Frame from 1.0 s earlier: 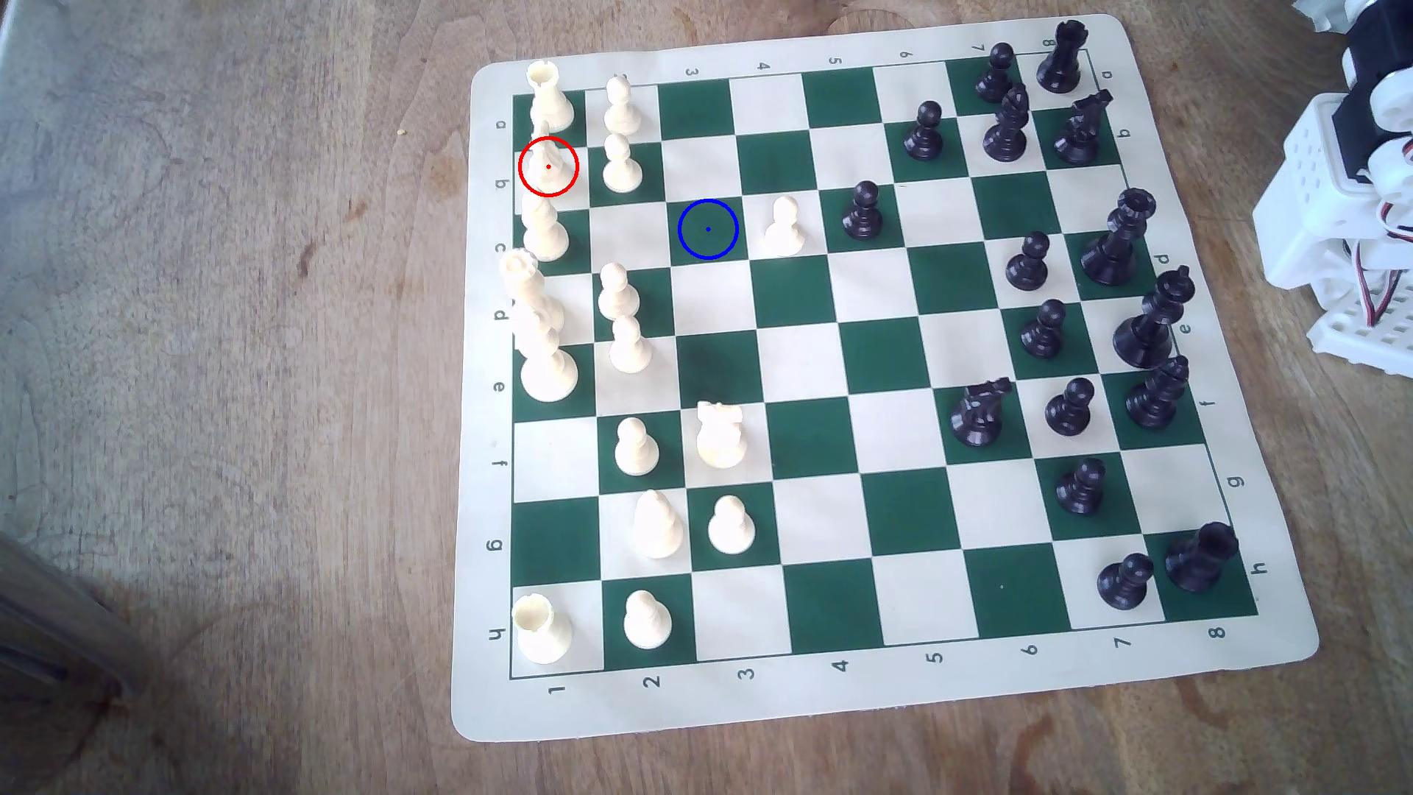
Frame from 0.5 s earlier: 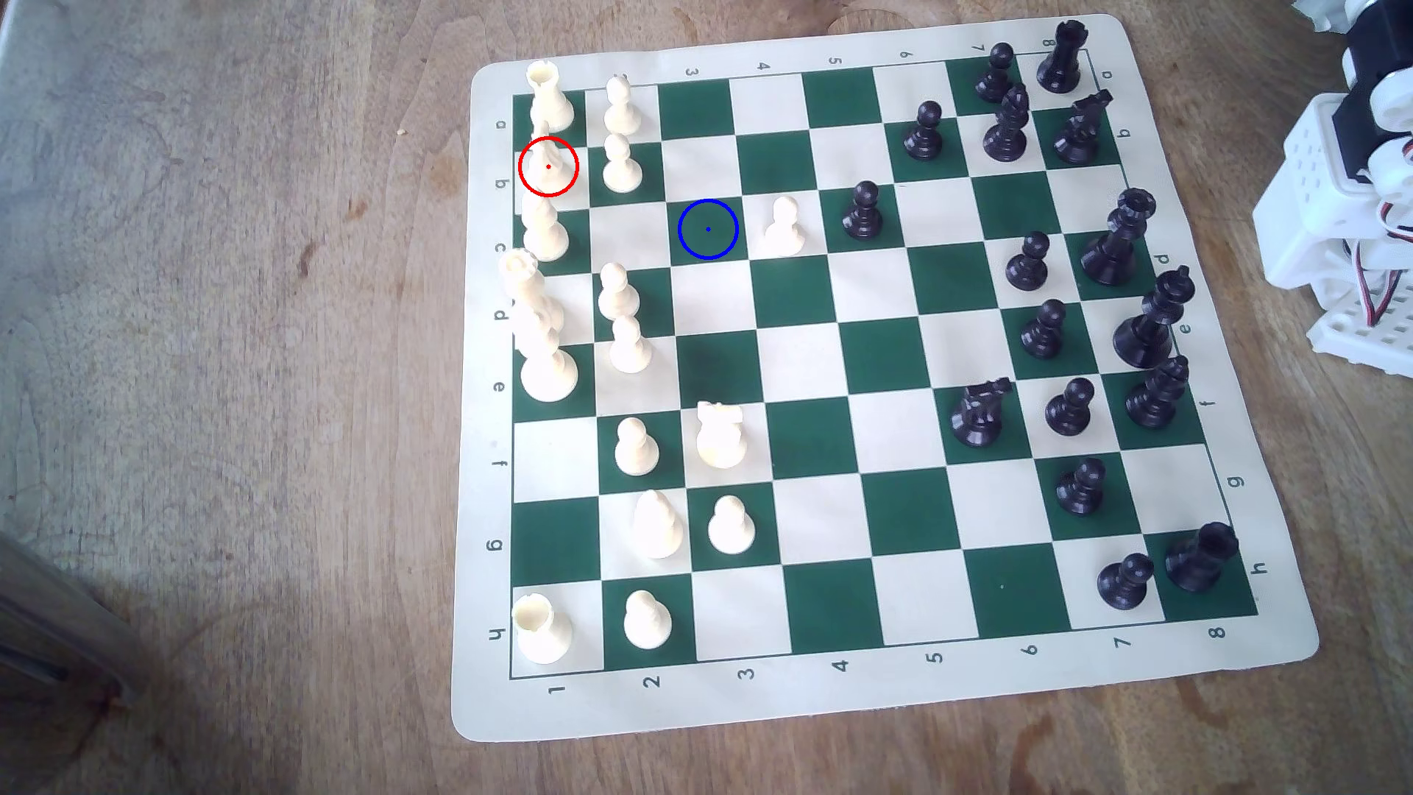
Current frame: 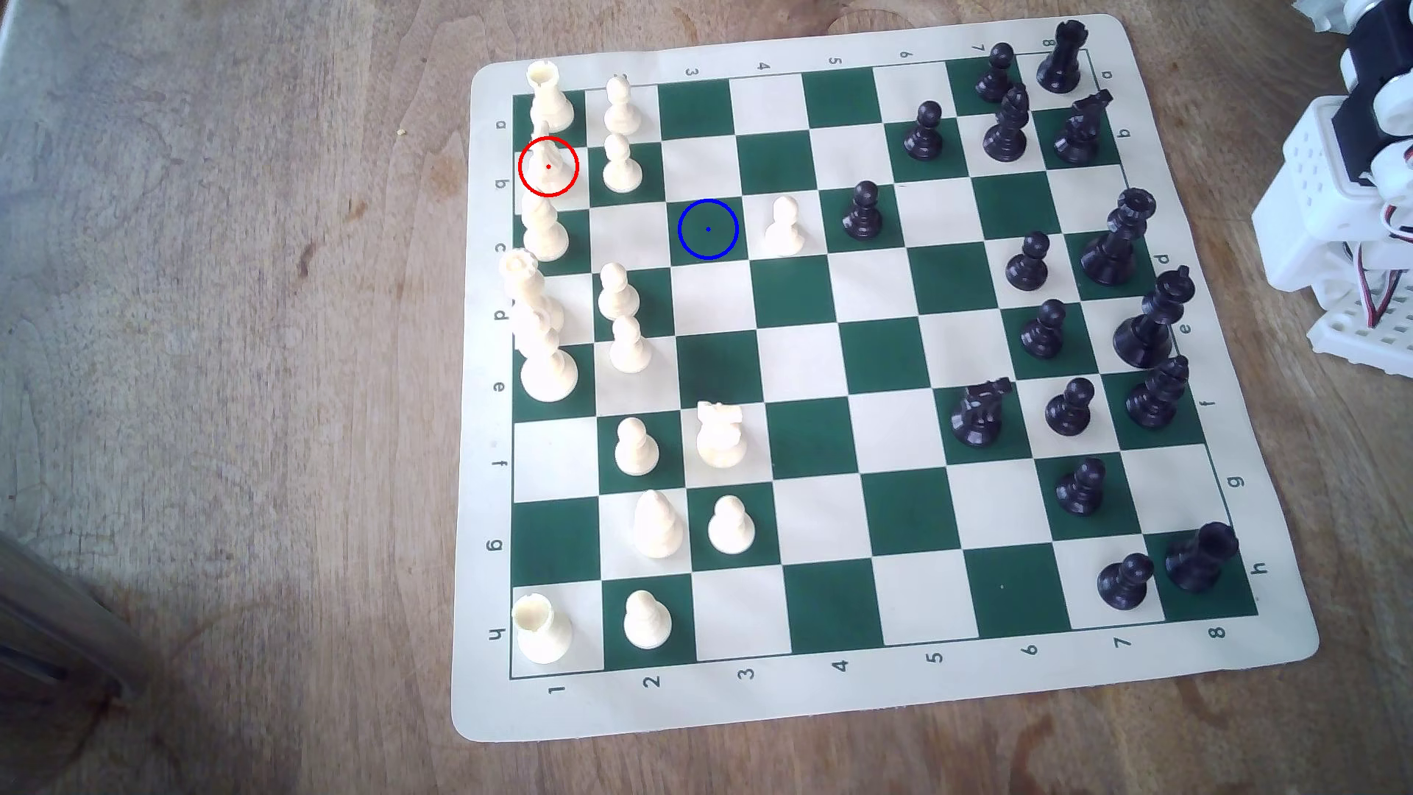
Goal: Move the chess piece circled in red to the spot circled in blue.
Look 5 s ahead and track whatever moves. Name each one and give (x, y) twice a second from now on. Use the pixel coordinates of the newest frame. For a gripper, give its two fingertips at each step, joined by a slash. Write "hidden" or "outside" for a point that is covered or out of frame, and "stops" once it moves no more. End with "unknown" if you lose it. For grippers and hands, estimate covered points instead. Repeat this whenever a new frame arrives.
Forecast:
gripper: outside outside (819, 14)/(815, 106) (621, 69)/(606, 139) (599, 101)/(581, 161) (561, 130)/(543, 188) (552, 90)/(530, 147) (561, 99)/(542, 144) (554, 119)/(536, 160) (542, 116)/(524, 156) (537, 117)/(519, 154)

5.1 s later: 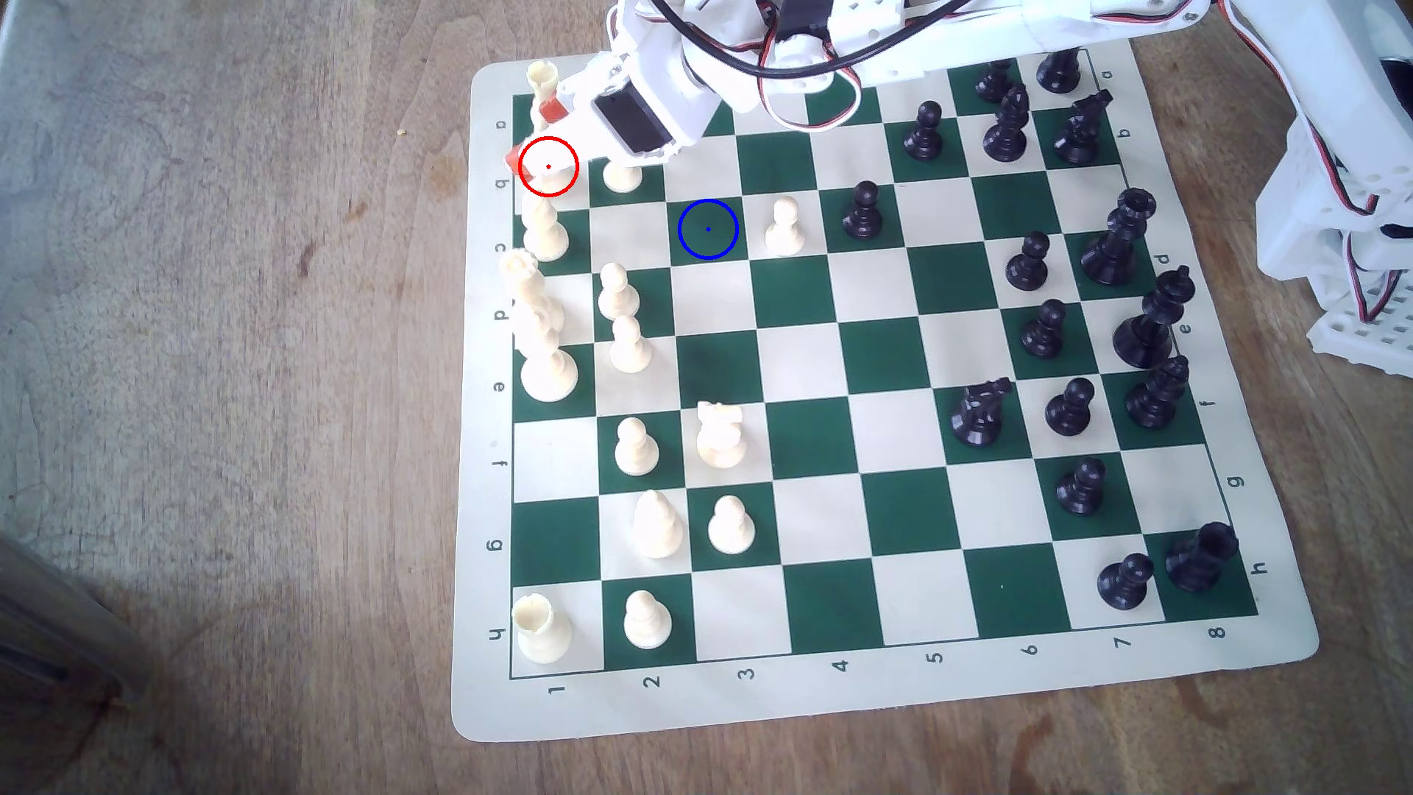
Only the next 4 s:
white chess knight: (550, 161) (556, 153) (558, 150) (552, 127) (589, 168) (662, 194) (693, 197) (695, 208) (695, 216)
gripper: (537, 117)/(520, 151) (540, 116)/(537, 122) (538, 113)/(536, 118) (521, 72)/(519, 76) (552, 139)/(550, 145) (627, 165)/(626, 170) (660, 174)/(659, 180) (658, 187)/(656, 193) (662, 192)/(652, 241)

